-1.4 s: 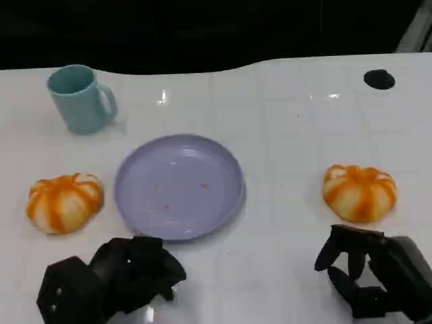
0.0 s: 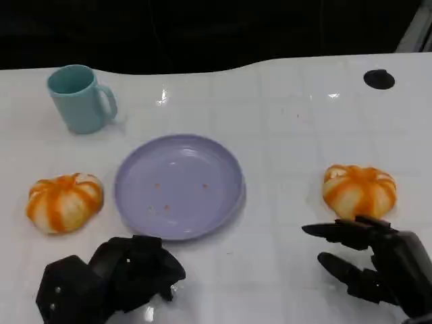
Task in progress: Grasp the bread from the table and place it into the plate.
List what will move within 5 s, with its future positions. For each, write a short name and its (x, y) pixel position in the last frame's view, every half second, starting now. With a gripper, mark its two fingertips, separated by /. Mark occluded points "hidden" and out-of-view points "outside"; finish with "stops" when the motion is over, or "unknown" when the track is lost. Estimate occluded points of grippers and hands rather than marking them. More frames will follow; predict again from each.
orange-striped bread bun: (359, 193) (359, 193) (359, 193) (359, 193) (359, 193) (353, 187) (316, 177) (252, 173) (210, 172) (195, 196) (194, 197)
right gripper: (320, 256)/(303, 228) (331, 246)/(314, 206) (341, 236)/(325, 183) (348, 227)/(335, 166) (346, 219)/(334, 179) (340, 214)/(329, 179) (306, 205)/(295, 174) (243, 203)/(234, 176) (205, 200)/(190, 171) (191, 205)/(168, 146) (216, 215)/(198, 145)

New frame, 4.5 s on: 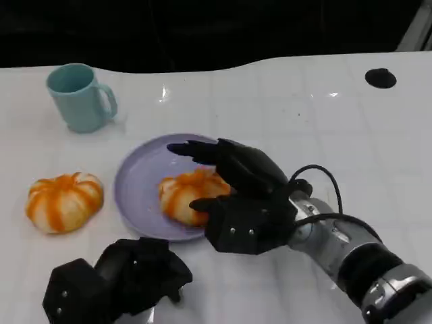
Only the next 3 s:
right gripper: (191, 205)/(168, 146) (216, 215)/(198, 145) (262, 231)/(245, 169) (304, 250)/(289, 226) (326, 269)/(313, 268) stops

